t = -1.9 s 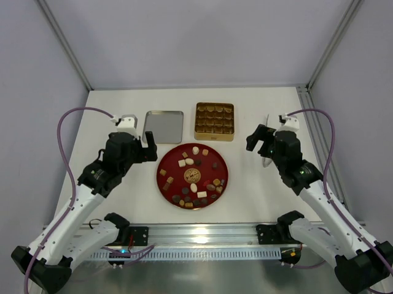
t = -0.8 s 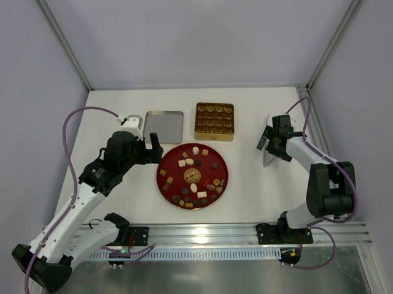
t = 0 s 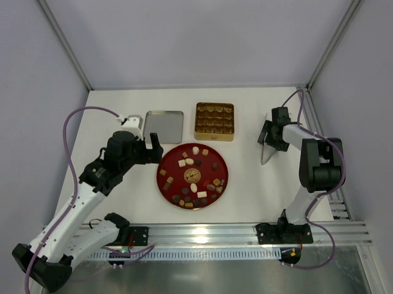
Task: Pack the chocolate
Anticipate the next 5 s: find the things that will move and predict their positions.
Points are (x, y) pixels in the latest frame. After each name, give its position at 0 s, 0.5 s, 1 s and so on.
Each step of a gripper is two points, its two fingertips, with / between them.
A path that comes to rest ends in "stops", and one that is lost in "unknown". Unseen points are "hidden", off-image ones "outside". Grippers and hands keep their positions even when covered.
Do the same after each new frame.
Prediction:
metal tongs: (271, 138) (270, 138) (267, 136) (265, 133) (257, 139) (244, 150) (232, 161) (229, 171) (228, 176) (227, 176) (226, 172)
robot's right gripper: (262, 144)/(278, 149) (264, 144)/(274, 147) (265, 135)/(274, 139) (259, 136)/(269, 139) (255, 141)/(264, 142) (242, 152)/(251, 152) (230, 164)/(238, 163) (227, 177)/(235, 175) (224, 181)/(232, 180) (225, 181)/(231, 180) (225, 178)/(229, 178)

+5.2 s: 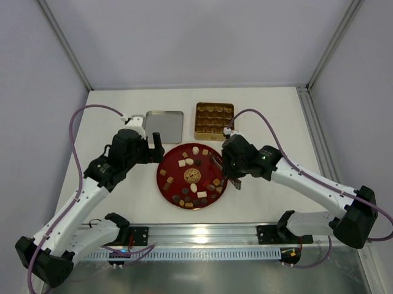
metal tongs: (225, 171) (221, 133) (211, 115) (210, 115) (210, 115) (211, 117) (216, 141) (213, 168) (213, 173) stops
small dark chocolate: (214, 157) (209, 117) (202, 103) (202, 105) (201, 108) stops
robot's right gripper: (224, 174)/(228, 173) (219, 136)/(224, 136) (209, 118)/(213, 118) (208, 119)/(212, 118) (207, 119)/(214, 118) (207, 117)/(214, 116) (212, 149)/(221, 147) (210, 173)/(218, 170) (209, 178)/(217, 175) stops

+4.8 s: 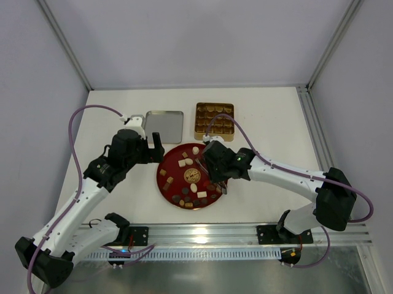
metal tongs: (212, 175) (213, 174) (212, 172) (221, 145) (225, 118) (222, 115) (220, 115) (221, 116) (220, 122) (217, 155) (217, 163)
round dark chocolate: (200, 162) (201, 161) (200, 159) (209, 130) (215, 104) (213, 103) (212, 106) (211, 109) stops
robot's right gripper: (210, 178)/(216, 176) (212, 177)/(218, 176) (211, 174)/(216, 172) (217, 152)/(222, 151) (221, 121)/(226, 121) (217, 116)/(222, 116) (217, 119)/(222, 119) (216, 119)/(224, 119) (217, 123)/(225, 123) (214, 159)/(222, 157) (214, 167)/(222, 166)

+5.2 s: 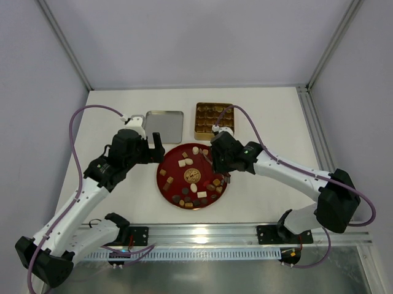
metal tongs: (217, 165) (215, 166) (215, 164) (217, 164) (217, 163) (215, 154) (224, 126) (227, 115) (230, 116) (229, 116) (228, 131)
tan square chocolate: (205, 152) (205, 152) (205, 151) (205, 150) (205, 149) (204, 140) (215, 113) (220, 105) (222, 107) (219, 110) (219, 110)
robot's right gripper: (214, 169)/(222, 167) (214, 169)/(221, 168) (214, 168)/(219, 167) (215, 166)/(220, 165) (215, 166)/(220, 165) (213, 158)/(219, 157) (223, 124)/(229, 125) (224, 119)/(230, 119) (226, 120)/(231, 120) (225, 117)/(232, 118) (225, 129)/(232, 129)

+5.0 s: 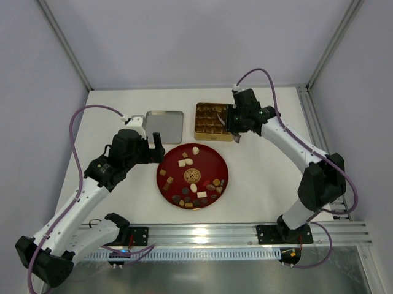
metal tongs: (230, 127) (210, 159) (205, 166) (203, 167) (201, 165) (200, 166) (201, 158) (213, 141) (234, 115) stops
caramel square chocolate: (185, 155) (185, 155) (185, 155) (185, 155) (185, 155) (187, 153) (188, 145) (202, 126) (228, 102) (227, 102) (229, 105)
robot's right gripper: (225, 129)/(232, 129) (208, 164)/(215, 162) (202, 169)/(209, 167) (200, 169)/(207, 167) (197, 167)/(204, 165) (197, 168)/(202, 167) (198, 162)/(202, 161) (214, 142)/(218, 141) (232, 118)/(236, 118) stops

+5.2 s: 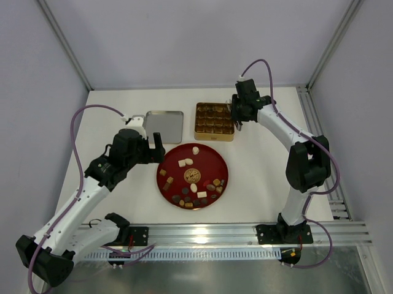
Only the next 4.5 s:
metal tongs: (235, 115) (236, 116) (224, 131) (205, 157) (196, 170) (196, 174) (197, 177) (197, 178) (196, 178) (200, 171)
white square chocolate: (182, 163) (182, 163) (182, 163) (182, 163) (182, 163) (182, 163) (182, 163) (182, 163) (182, 163) (186, 156)
robot's right gripper: (232, 118)/(237, 119) (231, 118)/(238, 119) (226, 128)/(234, 128) (200, 163)/(207, 161) (193, 172)/(201, 169) (192, 177)/(200, 174) (193, 180)/(201, 177) (193, 181)/(201, 178) (194, 181)/(199, 179) (196, 174)/(201, 172)

